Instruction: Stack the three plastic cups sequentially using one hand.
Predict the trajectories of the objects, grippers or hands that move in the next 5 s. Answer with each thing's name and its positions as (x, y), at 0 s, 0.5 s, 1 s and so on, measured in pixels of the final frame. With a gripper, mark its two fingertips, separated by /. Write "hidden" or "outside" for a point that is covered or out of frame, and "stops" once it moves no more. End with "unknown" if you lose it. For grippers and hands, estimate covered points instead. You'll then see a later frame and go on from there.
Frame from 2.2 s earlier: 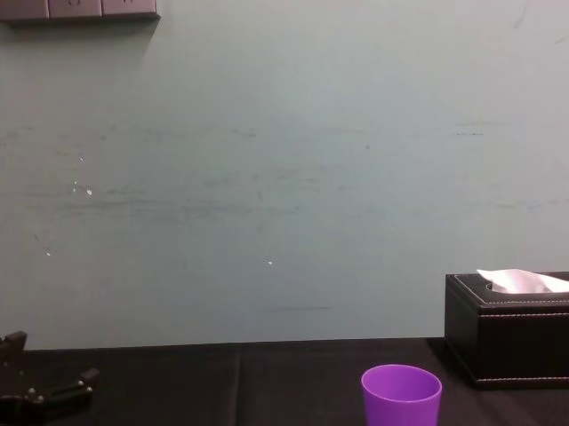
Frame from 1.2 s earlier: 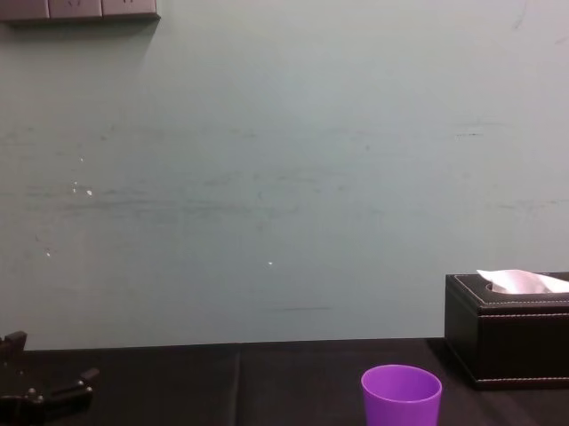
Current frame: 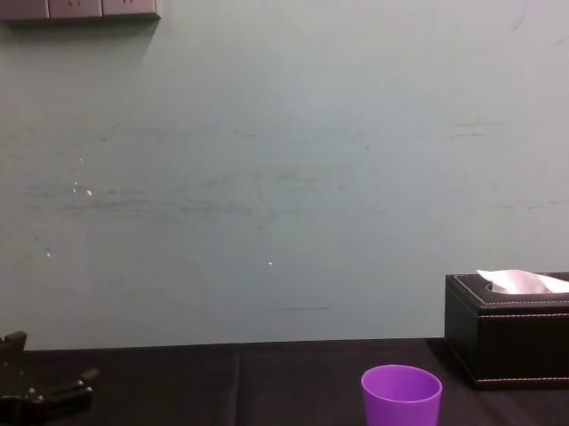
blue plastic cup: hidden hidden hidden hidden hidden hidden hidden hidden hidden (551, 423) (552, 385)

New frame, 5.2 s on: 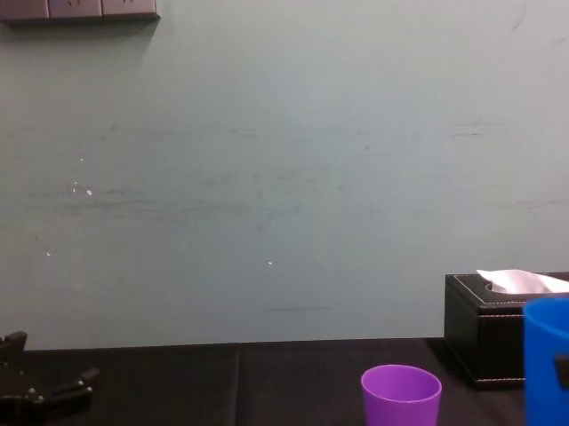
blue plastic cup: (553, 366) (502, 311) (445, 314) (412, 321) (405, 335) (403, 351) (402, 359) (401, 375) (400, 402) stops
right gripper: (559, 371)/(567, 342) (478, 301)/(513, 276) (420, 305)/(455, 280) (389, 313)/(424, 289) (382, 327)/(416, 303) (379, 344)/(414, 319) (377, 353)/(413, 328) (375, 353)/(417, 321) (373, 354)/(423, 313) (376, 350)/(427, 310) (415, 359)/(460, 318)

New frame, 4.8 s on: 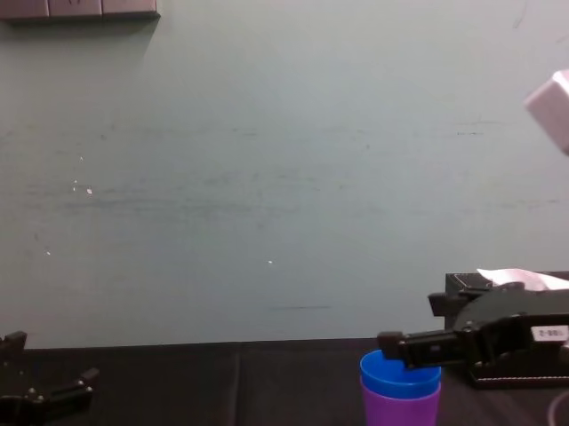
right gripper: (382, 344)/(433, 304) (465, 381)/(501, 339) (548, 417)/(567, 375) outside outside outside outside outside outside outside outside

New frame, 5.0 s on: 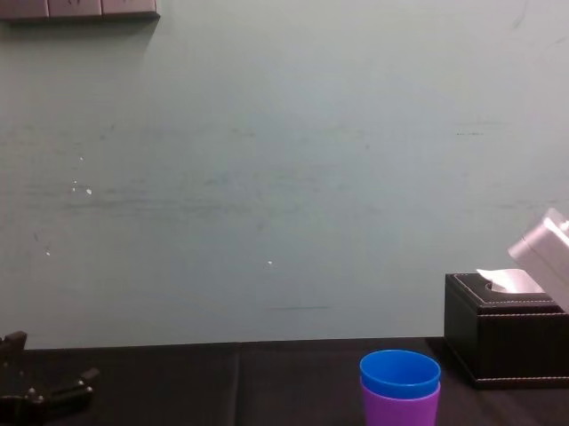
yellow-green plastic cup: hidden (416, 405) (427, 360) (429, 304) (417, 308) (408, 311) (402, 323) (402, 338) (400, 382) (400, 391) (400, 391)
right gripper: outside (389, 424)/(430, 399) (401, 374)/(440, 343) (403, 308)/(441, 282) (392, 311)/(429, 287) (385, 313)/(421, 289) (379, 325)/(414, 301) (379, 340)/(414, 316) (376, 343)/(416, 307) (376, 343)/(416, 305) (414, 327)/(456, 290)

